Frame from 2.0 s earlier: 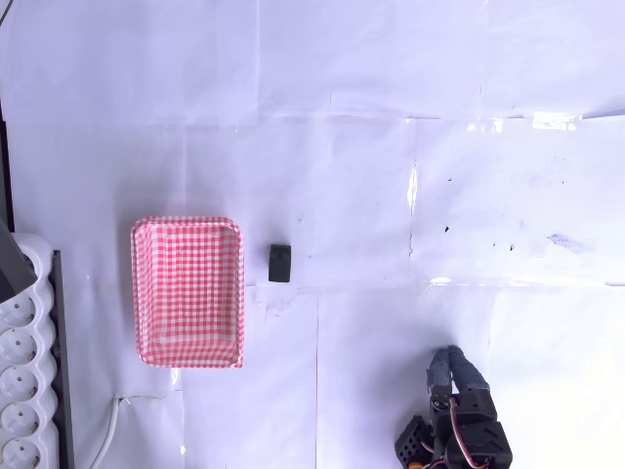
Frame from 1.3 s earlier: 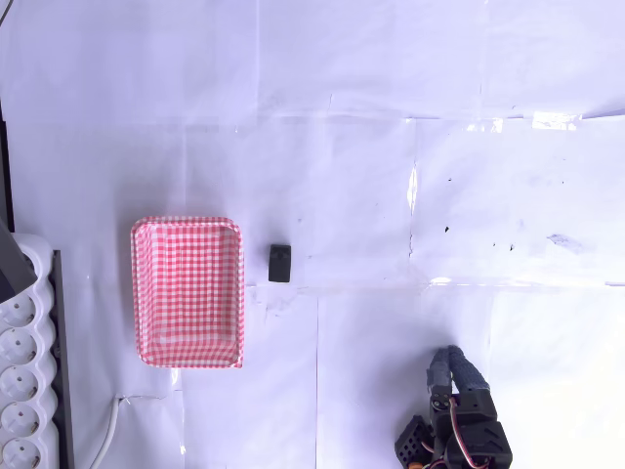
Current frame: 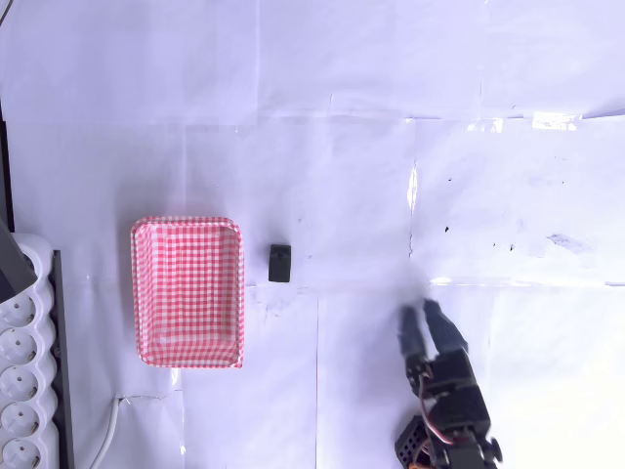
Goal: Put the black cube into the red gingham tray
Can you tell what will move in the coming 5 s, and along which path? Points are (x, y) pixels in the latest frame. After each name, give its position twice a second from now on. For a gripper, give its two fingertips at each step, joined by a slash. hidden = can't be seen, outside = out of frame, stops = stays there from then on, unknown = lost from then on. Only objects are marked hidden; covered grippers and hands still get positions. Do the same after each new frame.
robot gripper: (407, 308)/(429, 302) (337, 337)/(400, 286) (313, 326)/(376, 269) (292, 314)/(352, 253) (275, 308)/(332, 245) (265, 306)/(320, 241) (255, 300)/(309, 234) (241, 290)/(295, 223) (245, 277)/(293, 222) (249, 263)/(290, 222) (253, 263)/(292, 232)

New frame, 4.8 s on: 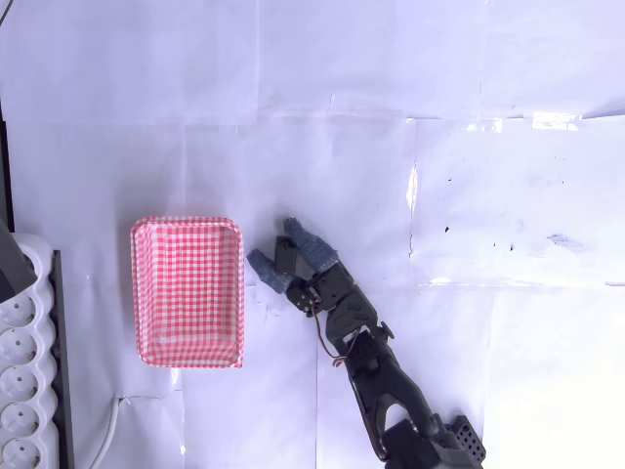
black cube: (285, 255) (288, 276) (249, 307) (187, 324) (183, 304) (180, 301) (177, 297) stops
robot gripper: (252, 255)/(289, 222) (255, 276)/(298, 246) (218, 309)/(262, 278) (159, 330)/(199, 294) (171, 321)/(208, 286) (200, 341)/(239, 306) (230, 360)/(271, 326) (410, 342)/(430, 330) (444, 351)/(455, 347) stops

